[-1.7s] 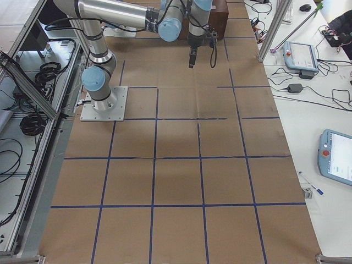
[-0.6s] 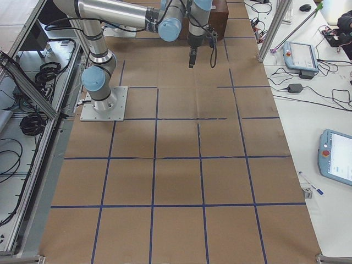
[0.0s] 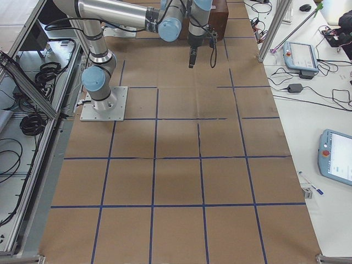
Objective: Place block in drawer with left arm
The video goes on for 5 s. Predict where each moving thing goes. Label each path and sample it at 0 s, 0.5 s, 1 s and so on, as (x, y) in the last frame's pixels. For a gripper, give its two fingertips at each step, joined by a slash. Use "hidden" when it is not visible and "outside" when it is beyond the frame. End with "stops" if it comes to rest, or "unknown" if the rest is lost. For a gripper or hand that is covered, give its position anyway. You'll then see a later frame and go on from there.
robot's left gripper: outside/(190, 2) outside/(191, 0) outside outside outside outside outside outside outside stops

